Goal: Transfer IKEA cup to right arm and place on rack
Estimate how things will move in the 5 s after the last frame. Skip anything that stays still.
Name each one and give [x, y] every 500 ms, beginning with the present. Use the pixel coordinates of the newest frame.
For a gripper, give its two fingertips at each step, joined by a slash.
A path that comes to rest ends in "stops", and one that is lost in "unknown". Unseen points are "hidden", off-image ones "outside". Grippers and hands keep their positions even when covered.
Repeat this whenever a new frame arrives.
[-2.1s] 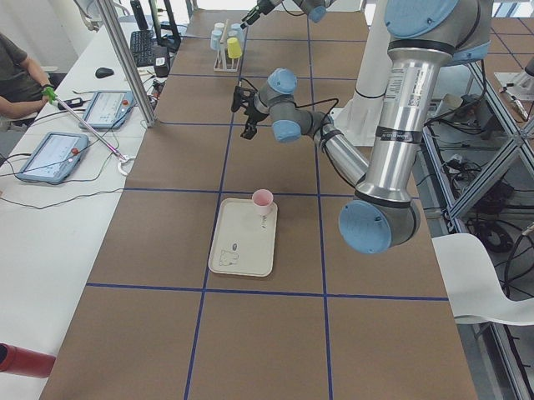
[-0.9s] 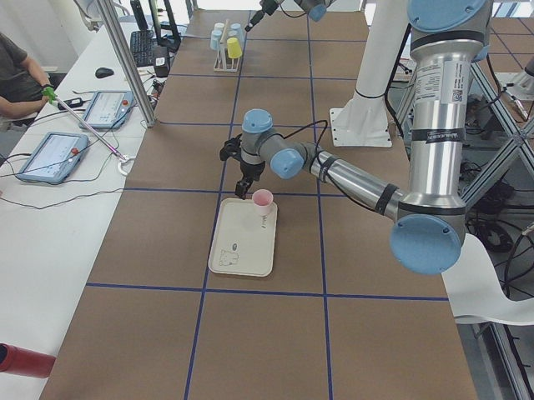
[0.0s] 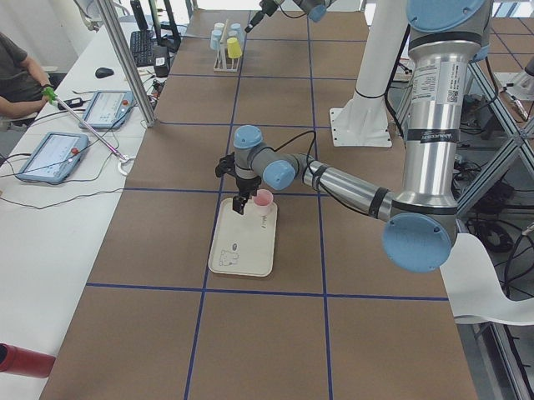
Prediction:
pink cup: [263, 202] [263, 202] [263, 202] [263, 202] [261, 201] [259, 200] [253, 195] [220, 165] [199, 135] [201, 107] [203, 78]
robot's left gripper: [241, 213]/[254, 197] [247, 213]/[259, 197] [249, 215]/[261, 199] [252, 215]/[262, 201] [256, 212]/[260, 207] [259, 208]/[260, 208] [246, 206]/[246, 205] [212, 182]/[212, 181] [196, 138]/[196, 137] [193, 107]/[193, 106] [206, 86]/[206, 85]

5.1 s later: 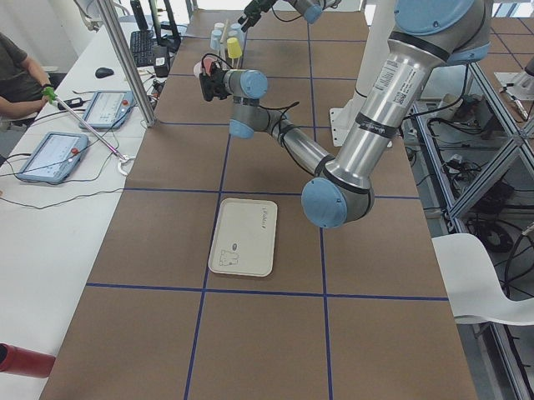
pink cup: [204, 70] [209, 59] [215, 49] [221, 44] [228, 42] [234, 40] [239, 40] [244, 39] stops
robot's left gripper: [210, 80]/[210, 79] [214, 63]/[213, 63] [219, 57]/[219, 57] [227, 50]/[226, 50] [235, 50]/[234, 49] [240, 47]/[240, 46] [246, 48]/[246, 47] [250, 46]/[250, 46] stops
robot's right gripper: [240, 25]/[243, 33] [234, 20]/[238, 34] [239, 27]/[241, 45] [244, 29]/[246, 49] [242, 28]/[244, 48] stops

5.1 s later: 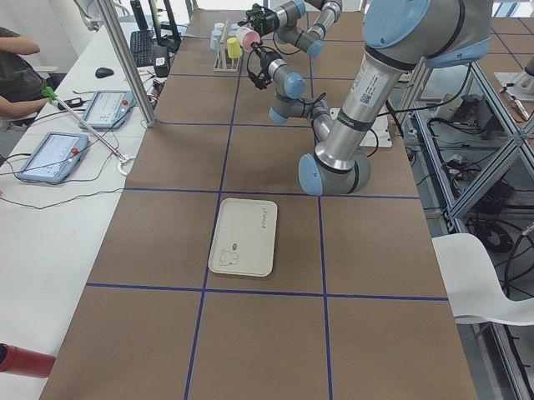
pink cup: [248, 38] [248, 38] [244, 37] [234, 36] [225, 35] [214, 31] [208, 28] [203, 27] [198, 26] [202, 25] [207, 24]
robot's left gripper: [253, 45]/[253, 44] [253, 45]/[253, 44] [255, 48]/[250, 41] [258, 53]/[248, 38] [256, 55]/[249, 38] [245, 67]/[242, 47] [235, 67]/[235, 44] [229, 70]/[230, 47] stops
robot's right gripper: [239, 28]/[241, 48] [239, 28]/[241, 48] [237, 30]/[239, 45] [231, 23]/[233, 38] [218, 23]/[219, 35] [205, 29]/[209, 31] [197, 23]/[202, 18] [189, 23]/[194, 18] [190, 29]/[193, 23] [196, 28]/[200, 21] [201, 30]/[204, 23]

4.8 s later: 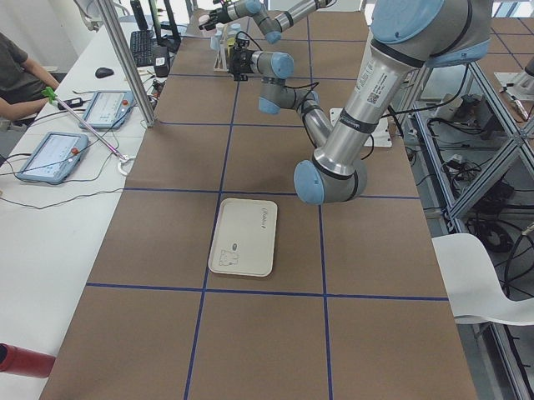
pink cup: [206, 23] [209, 27] [212, 30] [212, 32] [213, 36] [214, 44] stops
robot's left gripper: [230, 71]/[231, 48] [230, 72]/[231, 49] [231, 73]/[232, 50] [231, 74]/[232, 51] [231, 74]/[232, 51] [231, 74]/[232, 51] [229, 74]/[231, 51] [219, 84]/[225, 63] [198, 116]/[212, 101] [169, 170]/[191, 156] [164, 224]/[185, 202]
robot's right gripper: [200, 29]/[203, 22] [203, 34]/[206, 26] [207, 35]/[209, 28] [207, 38]/[210, 30] [208, 39]/[211, 31] [209, 40]/[212, 31] [208, 28]/[210, 20] [220, 11]/[220, 2] [236, 5]/outside [247, 1]/outside [255, 4]/outside

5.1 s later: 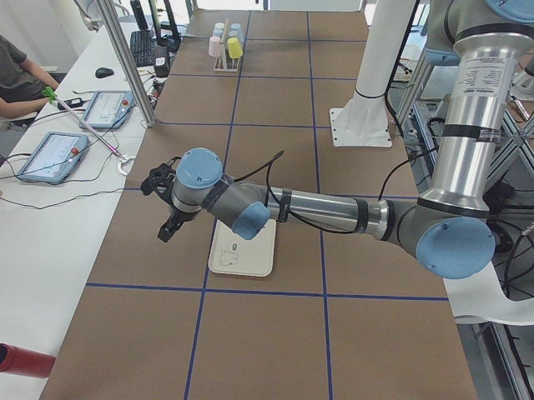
robot's left gripper: [168, 235]/[188, 212] [175, 260]/[194, 235] [177, 280]/[199, 257] [190, 297]/[212, 274] [208, 286]/[225, 261] [217, 292]/[231, 264] [220, 295]/[235, 268] stops
robot's right gripper: [258, 6]/outside [266, 9]/[264, 3] [264, 9]/[262, 3] [262, 5]/outside [262, 5]/outside [265, 5]/outside [266, 5]/outside [266, 5]/outside [268, 6]/[267, 0] stops

